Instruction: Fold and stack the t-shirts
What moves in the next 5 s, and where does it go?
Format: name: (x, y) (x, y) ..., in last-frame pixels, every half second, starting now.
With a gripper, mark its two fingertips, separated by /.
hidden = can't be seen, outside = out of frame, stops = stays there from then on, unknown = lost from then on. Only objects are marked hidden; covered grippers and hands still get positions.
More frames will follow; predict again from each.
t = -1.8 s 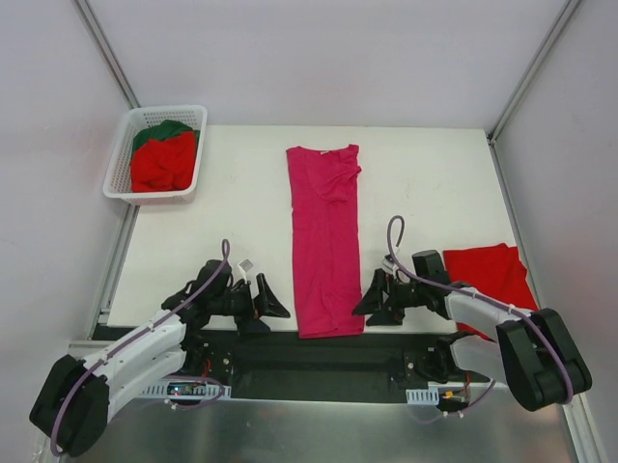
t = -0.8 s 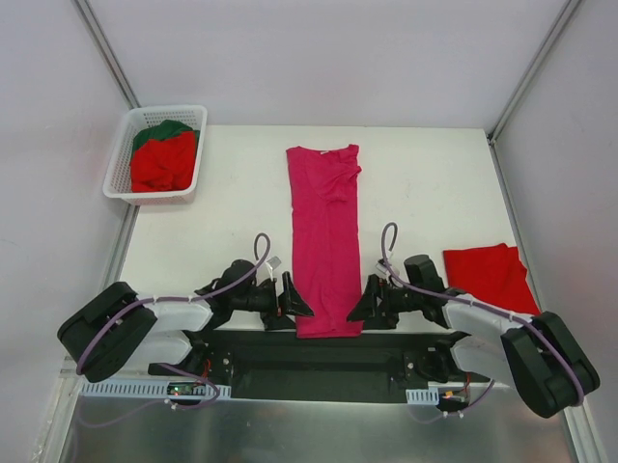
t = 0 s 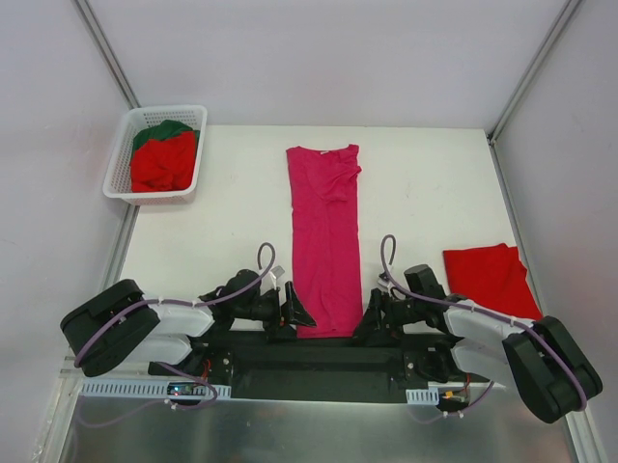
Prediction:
robot's left gripper: (300, 333)/(315, 322) (300, 332)/(316, 321) (300, 331)/(315, 320) (299, 329)/(315, 318) (299, 328)/(314, 317) (301, 329)/(315, 318) (301, 329)/(313, 321) (305, 327)/(308, 325) (305, 328)/(307, 326) (306, 327)/(306, 326) (302, 323)/(303, 323)
robot's right gripper: (352, 335)/(365, 343) (351, 333)/(365, 341) (347, 319)/(359, 328) (347, 305)/(356, 317) (350, 312)/(360, 323) (348, 312)/(358, 324) (345, 319)/(354, 328) (347, 325)/(353, 331) (348, 334)/(352, 337) stops

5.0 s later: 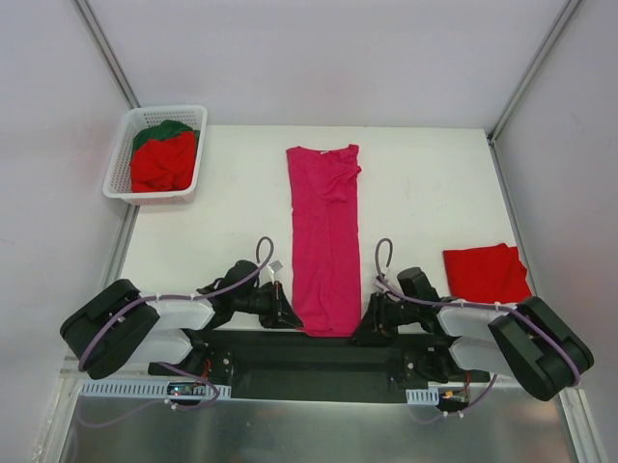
pink t-shirt: (326, 241) (326, 241) (326, 241) (326, 241) (325, 238) (325, 231) (325, 225) (325, 221) (325, 218) (325, 215) (325, 212)
robot's left gripper: (302, 323)/(303, 323) (301, 324)/(301, 323) (300, 325)/(301, 325) (304, 324)/(304, 324) (306, 324)/(307, 324) (311, 307)/(311, 307) (305, 291)/(305, 290) (310, 276)/(311, 276) (307, 264)/(308, 263) (308, 255)/(309, 254) (305, 241)/(305, 241)
robot's right gripper: (350, 337)/(355, 340) (353, 334)/(357, 337) (350, 330)/(352, 332) (351, 328)/(351, 328) (350, 317)/(350, 318) (351, 306)/(351, 306) (357, 294)/(357, 294) (357, 285)/(357, 285) (356, 267)/(356, 268) (354, 255)/(354, 255) (352, 244)/(352, 244)

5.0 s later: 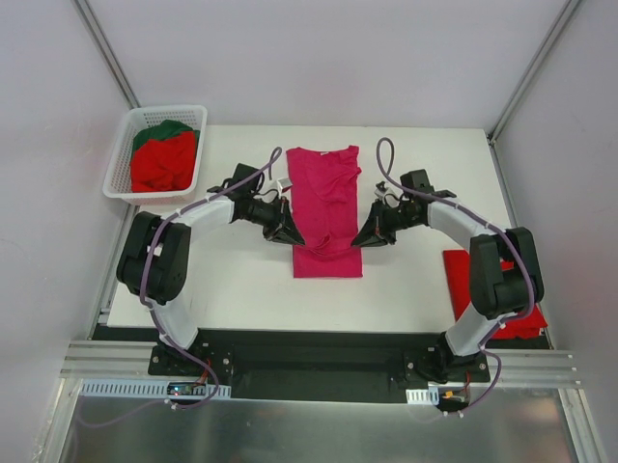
robot's left gripper: (305, 242)/(305, 242) (306, 233)/(307, 233) (304, 226)/(304, 225) (304, 223)/(305, 222) (305, 220)/(306, 220) (303, 222)/(303, 221) (304, 216)/(304, 216) (304, 215)/(305, 215) (296, 224)/(312, 208) (297, 218)/(312, 203) (299, 218)/(315, 203)
robot's right gripper: (352, 245)/(352, 245) (351, 231)/(351, 231) (351, 230)/(351, 230) (350, 224)/(350, 224) (350, 225)/(350, 225) (350, 223)/(350, 223) (351, 221)/(351, 221) (350, 219)/(350, 219) (344, 210)/(358, 228) (338, 204)/(351, 221) (332, 208)/(346, 225)

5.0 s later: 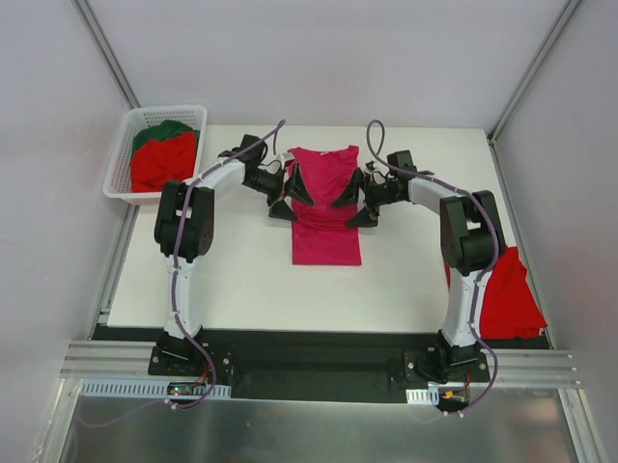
robot's left gripper: (299, 218)/(315, 203) (296, 228)/(313, 212) (281, 227)/(297, 210) (280, 233)/(296, 217) (277, 237)/(292, 221) (278, 255)/(291, 236) (293, 253)/(304, 235) (292, 260)/(302, 243) (294, 263)/(305, 247) (295, 261)/(305, 246) (297, 259)/(305, 248)
robot's right gripper: (332, 208)/(346, 225) (325, 225)/(341, 241) (323, 214)/(338, 230) (325, 201)/(339, 219) (346, 223)/(363, 237) (357, 247)/(373, 262) (357, 242)/(370, 256) (349, 249)/(361, 262) stops

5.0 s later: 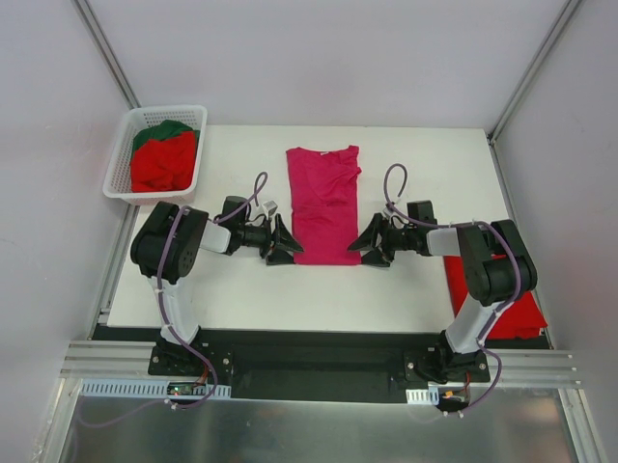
pink t-shirt: (324, 206) (324, 206) (325, 211) (326, 217) (321, 231) (321, 249) (322, 248) (323, 240) (323, 230) stops
robot's left gripper: (297, 259)/(304, 249) (299, 259)/(301, 256) (300, 259)/(300, 259) (295, 267)/(295, 267) (288, 285)/(288, 284) (287, 307)/(287, 306) (288, 302)/(289, 302) (296, 268)/(296, 268) (288, 246)/(289, 246) (290, 233)/(290, 233) (285, 219)/(286, 219)
robot's right gripper: (348, 249)/(357, 260) (351, 259)/(354, 262) (353, 264)/(353, 264) (353, 274)/(353, 274) (351, 286)/(351, 287) (349, 310)/(349, 310) (354, 313)/(354, 313) (352, 280)/(352, 280) (364, 259)/(364, 259) (362, 247)/(362, 247) (354, 227)/(354, 227)

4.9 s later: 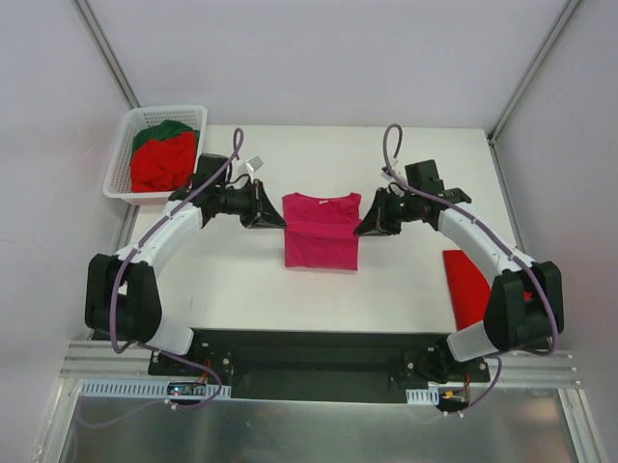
pink t-shirt: (322, 231) (322, 229) (321, 224) (320, 220) (321, 217) (323, 208) stops
robot's left gripper: (286, 223)/(287, 223) (287, 202)/(287, 201) (287, 191)/(287, 190) (285, 185)/(286, 185) (287, 183)/(288, 183) (288, 178)/(289, 178) (277, 188)/(289, 170) (282, 204)/(295, 187) (284, 209)/(297, 192) (287, 198)/(299, 181) (326, 193)/(338, 178)
robot's right gripper: (356, 233)/(356, 233) (354, 210)/(354, 210) (351, 199)/(351, 199) (348, 192)/(348, 192) (349, 190)/(349, 190) (350, 180)/(350, 180) (349, 171)/(363, 189) (353, 200)/(372, 214) (351, 208)/(368, 223) (366, 194)/(387, 209) (408, 236)/(434, 253)

